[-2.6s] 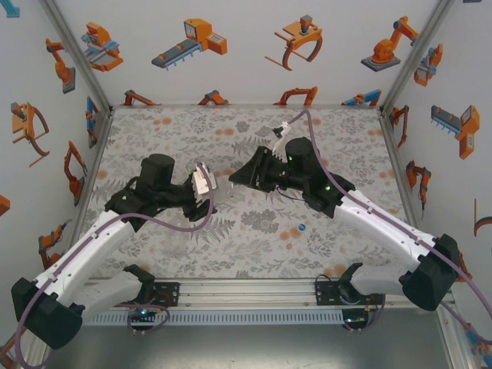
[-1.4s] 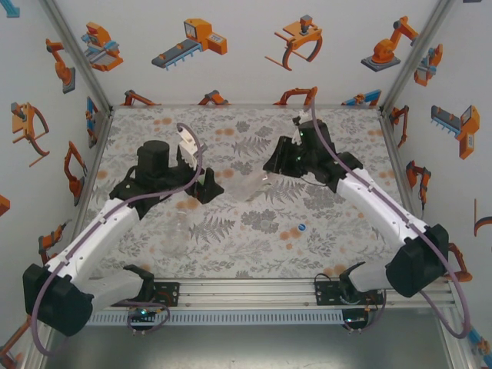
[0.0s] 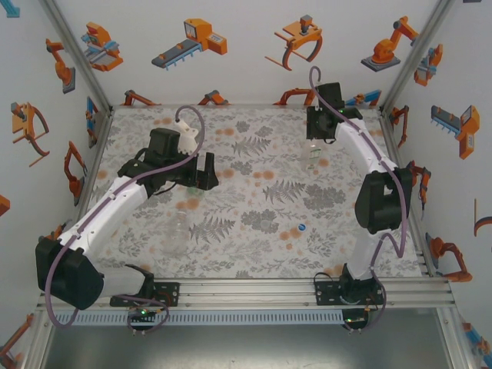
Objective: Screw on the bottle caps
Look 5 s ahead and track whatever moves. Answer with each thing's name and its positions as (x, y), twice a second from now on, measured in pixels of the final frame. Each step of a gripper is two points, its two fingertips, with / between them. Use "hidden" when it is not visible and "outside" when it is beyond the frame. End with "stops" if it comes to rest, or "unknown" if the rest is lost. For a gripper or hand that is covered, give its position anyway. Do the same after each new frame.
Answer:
robot's left gripper: (196, 163)/(219, 168) (193, 165)/(218, 171) (191, 171)/(216, 176) (182, 175)/(208, 176) (172, 215)/(201, 214) (167, 235)/(195, 230) (171, 234)/(197, 229) (171, 235)/(192, 230) (165, 236)/(189, 230) (161, 239)/(183, 231) (161, 237)/(183, 230)
robot's right gripper: (311, 124)/(323, 124) (310, 126)/(326, 126) (315, 117)/(333, 117) (323, 122)/(342, 123) (323, 131)/(342, 131) (322, 138)/(340, 139) (321, 142)/(339, 143) stops

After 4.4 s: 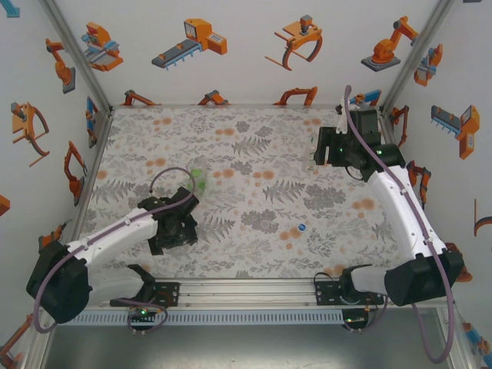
plain clear plastic bottle: (177, 234) (177, 234) (176, 234) (177, 228) (188, 202) (202, 182) (219, 171) (227, 179) (231, 185) (234, 188) (236, 190)
robot's left gripper: (162, 239)/(185, 231) (160, 238)/(183, 230) (163, 235)/(181, 229) (162, 229)/(178, 224) (174, 192)/(190, 196) (208, 179)/(216, 194) (222, 163)/(229, 179) (229, 172)/(235, 188) (235, 180)/(240, 195) (238, 182)/(242, 198) (239, 184)/(243, 200)
robot's right gripper: (319, 143)/(337, 144) (318, 143)/(336, 144) (318, 143)/(336, 144) (317, 145)/(335, 145) (314, 147)/(331, 149) (304, 160)/(317, 162) (286, 194)/(299, 195) (293, 209)/(306, 211) (296, 213)/(308, 214) stops

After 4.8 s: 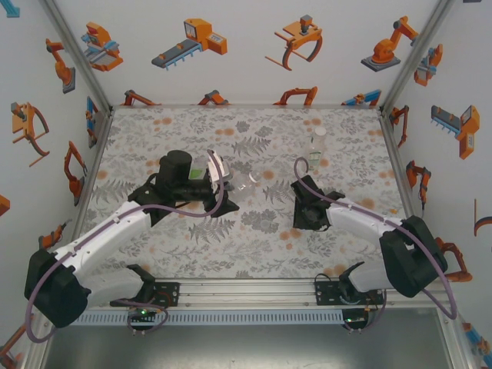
plain clear plastic bottle: (235, 189) (236, 191) (237, 192) (238, 195) (238, 202) (238, 206) (239, 207) (239, 209) (239, 211) (239, 213) (238, 215)
blue and white bottle cap: hidden hidden hidden hidden hidden (278, 197) (271, 200) (268, 201) (266, 204) (265, 205) (263, 209)
robot's left gripper: (239, 184)/(243, 199) (239, 185)/(244, 200) (241, 186)/(245, 201) (243, 190)/(245, 206) (243, 195)/(244, 214) (243, 197)/(243, 216) (244, 200)/(244, 218) (246, 203)/(244, 222) (246, 204)/(244, 223) (245, 206)/(243, 224) (244, 208)/(243, 226)
robot's right gripper: (297, 214)/(307, 215) (297, 214)/(307, 215) (298, 214)/(305, 214) (291, 196)/(299, 196) (279, 180)/(286, 176) (275, 191)/(277, 182) (268, 196)/(269, 186) (266, 199)/(266, 189) (263, 201)/(263, 190) (261, 204)/(260, 194) (258, 206)/(258, 196)

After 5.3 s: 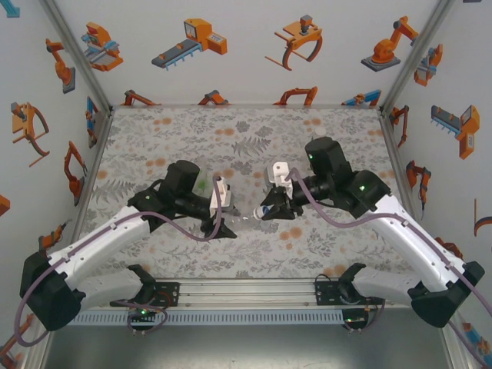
plain clear plastic bottle: (238, 218) (238, 220) (239, 218) (236, 216) (231, 209) (229, 200) (231, 201) (235, 205) (236, 208) (237, 212) (237, 213)
blue and white bottle cap: (262, 211) (264, 216) (264, 214) (260, 209) (253, 200) (250, 190) (254, 191) (259, 195) (260, 200) (261, 206) (261, 207)
robot's left gripper: (244, 213)/(242, 230) (246, 218)/(242, 235) (246, 212)/(242, 230) (243, 211)/(240, 229) (237, 201)/(238, 219) (233, 191)/(237, 208) (233, 191)/(237, 208) (242, 195)/(242, 213) (246, 206)/(243, 224) stops
robot's right gripper: (257, 212)/(255, 201) (258, 219)/(256, 209) (260, 217)/(259, 205) (255, 212)/(254, 201) (248, 186)/(252, 181) (255, 173)/(261, 176) (255, 172)/(263, 177) (261, 178)/(273, 166) (263, 215)/(263, 195) (260, 213)/(259, 194) (257, 211)/(256, 196)

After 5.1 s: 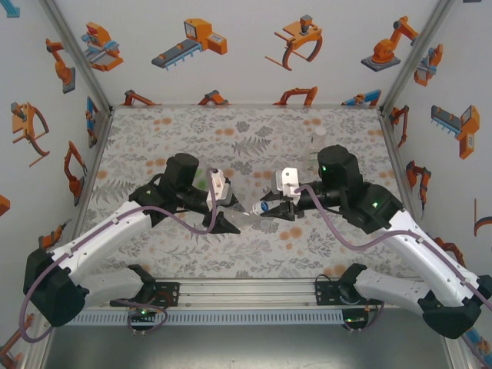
plain clear plastic bottle: (237, 213) (236, 209) (235, 205) (234, 201) (234, 203) (237, 214) (237, 216) (237, 216) (235, 205) (232, 194) (232, 191)
blue and white bottle cap: (261, 207) (260, 201) (258, 196) (256, 191) (257, 194) (262, 208) (261, 208) (261, 208) (258, 197) (255, 186) hidden
robot's left gripper: (248, 209)/(243, 226) (245, 202)/(243, 219) (232, 188)/(236, 204) (233, 187)/(237, 204) (244, 197)/(244, 214) (249, 211)/(245, 227) (249, 213)/(244, 229) (249, 214)/(244, 230) (242, 197)/(243, 214) (234, 183)/(239, 200) (232, 181)/(238, 198)
robot's right gripper: (257, 210)/(256, 197) (254, 200)/(256, 190) (249, 170)/(255, 171) (253, 169)/(259, 172) (263, 173)/(272, 166) (260, 209)/(261, 186) (257, 210)/(257, 196) (256, 209)/(257, 198) (254, 188)/(258, 180) (258, 169)/(264, 172) (258, 167)/(263, 171)

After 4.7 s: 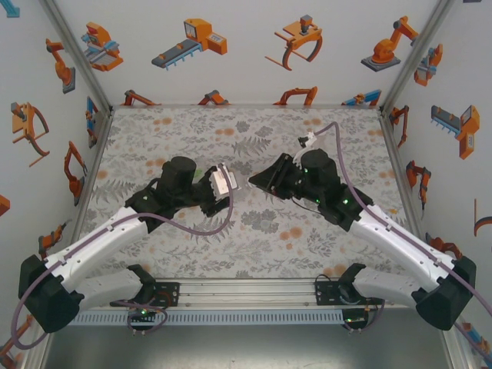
plain clear plastic bottle: (231, 189) (232, 192) (235, 200) (241, 216) (239, 219) (239, 219) (237, 213) (232, 199) (231, 191) (237, 192) (243, 193)
blue and white bottle cap: (254, 181) hidden hidden (267, 211) (265, 214) (265, 214) (262, 207) (255, 191) (251, 181) hidden hidden
robot's left gripper: (232, 181)/(238, 197) (233, 181)/(239, 198) (244, 195)/(245, 212) (251, 212)/(246, 227) (251, 217)/(244, 231) (251, 217)/(244, 231) (247, 208)/(243, 224) (233, 186)/(236, 203) (225, 183)/(231, 199) (230, 184)/(235, 200) (251, 187)/(250, 204)
robot's right gripper: (259, 167)/(264, 171) (257, 165)/(263, 169) (256, 177)/(265, 168) (263, 214)/(264, 193) (263, 217)/(262, 200) (262, 215)/(261, 203) (258, 205)/(259, 194) (255, 169)/(261, 167) (256, 164)/(261, 168) (255, 161)/(262, 163) (256, 158)/(264, 149)

